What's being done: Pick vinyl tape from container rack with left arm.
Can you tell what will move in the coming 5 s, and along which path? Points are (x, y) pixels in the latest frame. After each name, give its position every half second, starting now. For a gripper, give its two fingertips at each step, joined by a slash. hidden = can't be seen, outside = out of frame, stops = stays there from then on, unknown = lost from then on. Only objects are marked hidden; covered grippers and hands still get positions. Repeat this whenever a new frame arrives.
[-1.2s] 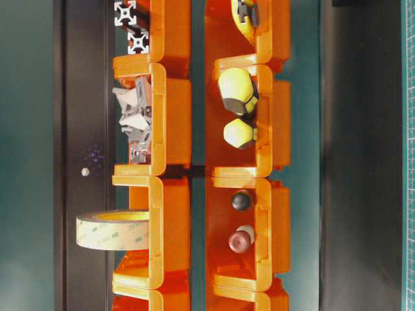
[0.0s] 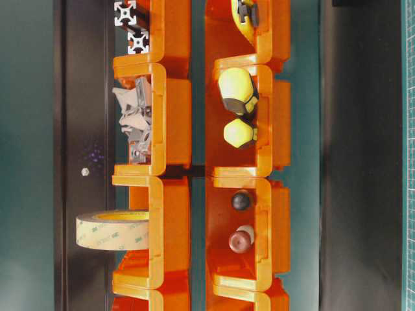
red vinyl tape roll: (137, 308) (137, 308) (137, 308) (137, 308) (127, 309) (48, 308) (29, 284) (148, 259) (330, 237) (368, 222) hidden
black robot gripper: outside outside outside outside outside outside outside outside (327, 242)/(362, 265) (368, 219)/(410, 253) (361, 211)/(411, 261)

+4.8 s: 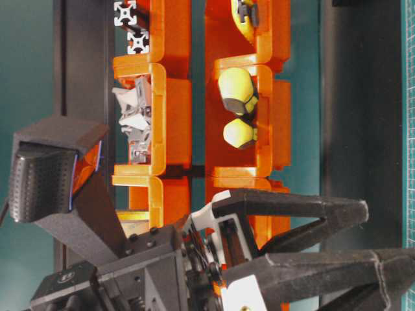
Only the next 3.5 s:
black robot gripper: (366, 211)/(414, 263) (268, 250)/(303, 282) (147, 300)/(162, 310) outside outside outside outside outside

